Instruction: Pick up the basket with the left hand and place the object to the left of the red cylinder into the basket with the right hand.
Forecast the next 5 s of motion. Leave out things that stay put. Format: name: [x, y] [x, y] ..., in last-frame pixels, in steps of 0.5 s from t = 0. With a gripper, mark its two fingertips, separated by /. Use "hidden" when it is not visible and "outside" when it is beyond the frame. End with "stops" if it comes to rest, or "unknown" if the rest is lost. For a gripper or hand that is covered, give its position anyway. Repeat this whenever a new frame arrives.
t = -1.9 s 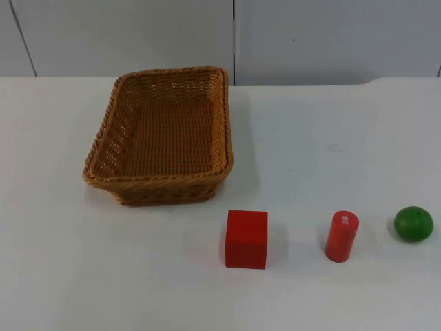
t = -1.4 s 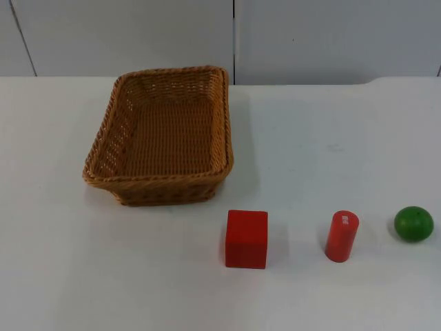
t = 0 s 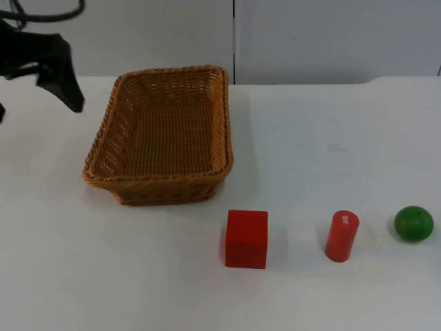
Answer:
brown wicker basket: [161, 134] [167, 134] [173, 134] [105, 124] [42, 134] [37, 132] [40, 129] [40, 126] [41, 123] stops
red cube: [247, 239] [247, 239] [247, 239] [247, 239] [247, 239] [247, 239] [247, 239] [247, 239] [247, 239] [256, 233] [274, 105]
robot's left gripper: [12, 117]/[74, 108] [92, 145]/[141, 140] [128, 160]/[135, 159] [54, 139]/[61, 138] outside outside outside outside outside stops
robot's right gripper: outside outside outside outside outside outside outside [327, 158]/[361, 114] [240, 237]/[251, 185] [247, 256]/[253, 229] [271, 120]/[280, 91]

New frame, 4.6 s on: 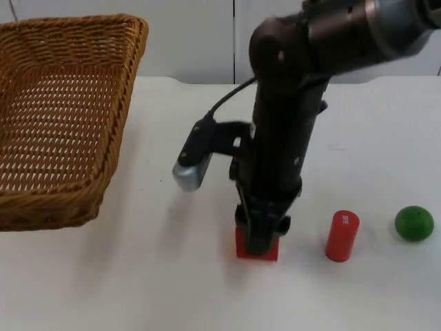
brown wicker basket: [41, 123] [41, 121] [41, 121] [41, 121] [42, 122] [43, 123] [42, 122] [42, 121] [50, 125] [90, 145] [140, 175]
red cube: [258, 232] [278, 73] [200, 76] [123, 78] [70, 81] [62, 82] [61, 81] [61, 80] [70, 85] [116, 108] [163, 143]
robot's left gripper: outside outside outside outside outside outside outside outside outside outside [93, 200]/[100, 198]
robot's right gripper: [253, 252]/[258, 224] [273, 94]/[283, 64] [204, 3]/outside [70, 41]/[96, 25] [51, 89]/[88, 58] outside outside [385, 18]/outside outside outside outside

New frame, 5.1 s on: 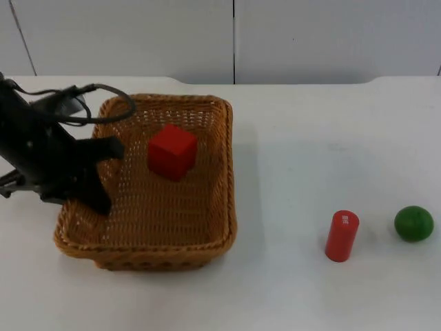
robot's left gripper: [100, 209]/[107, 207] [95, 212]/[116, 206] [29, 171]/[84, 154] outside/[10, 34] outside outside outside outside outside stops

